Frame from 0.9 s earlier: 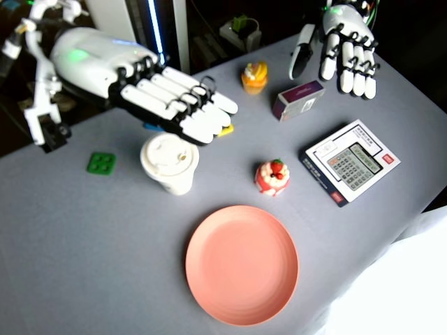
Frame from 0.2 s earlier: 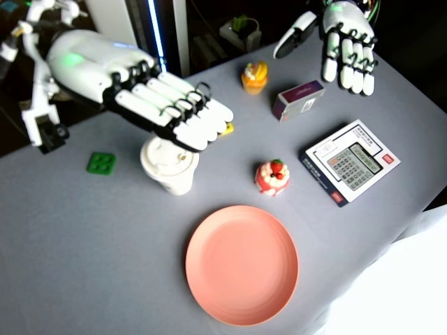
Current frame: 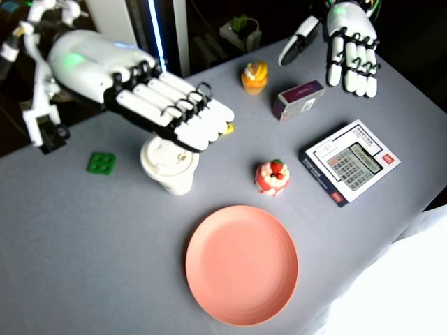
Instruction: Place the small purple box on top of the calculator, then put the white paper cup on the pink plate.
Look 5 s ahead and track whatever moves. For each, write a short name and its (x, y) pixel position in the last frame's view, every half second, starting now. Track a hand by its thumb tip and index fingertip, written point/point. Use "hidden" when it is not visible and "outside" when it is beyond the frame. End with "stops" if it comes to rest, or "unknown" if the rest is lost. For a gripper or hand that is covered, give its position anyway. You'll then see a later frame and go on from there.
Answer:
small purple box: (299, 100) (299, 100) (299, 100) (298, 89) (346, 107) (363, 143) (359, 147) stops
left robot hand: (166, 108)/(231, 118) (165, 111)/(229, 122) (164, 112)/(228, 124) (164, 114)/(228, 127) (165, 115)/(229, 128) (166, 117)/(230, 129) (166, 117)/(230, 129) (167, 116)/(226, 130) (170, 117)/(220, 139) (174, 127)/(217, 160) (172, 146)/(214, 174)
right robot hand: (281, 64)/(333, 84) (284, 76)/(320, 103) (286, 89)/(306, 119) (291, 78)/(303, 103) (333, 104)/(354, 120) (345, 140)/(384, 151) (342, 131)/(406, 149) (339, 106)/(430, 124) (339, 75)/(445, 84) (342, 74)/(446, 77) (343, 74)/(445, 77)

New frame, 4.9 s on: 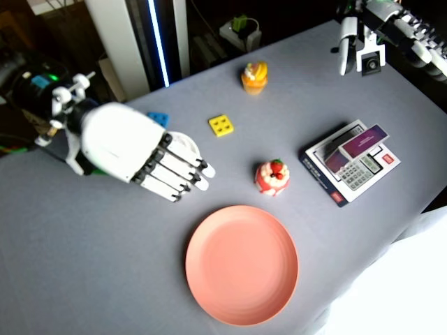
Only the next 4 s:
white paper cup with lid: (172, 162) (186, 165) (235, 211) (241, 233) (248, 247) (252, 248) stops
left robot hand: (170, 144)/(212, 174) (182, 151)/(222, 174) (231, 198)/(298, 237) (237, 214)/(292, 261) (244, 220)/(296, 277) (255, 205)/(316, 267) (250, 169)/(324, 217) (217, 111)/(301, 131) (178, 38)/(247, 27)
right robot hand: (343, 74)/(446, 76) (341, 76)/(441, 80) (336, 74)/(430, 81) (338, 72)/(434, 80) (340, 72)/(437, 79) (340, 72)/(437, 78) (340, 70)/(437, 76) (342, 62)/(437, 67) (341, 45)/(438, 52)

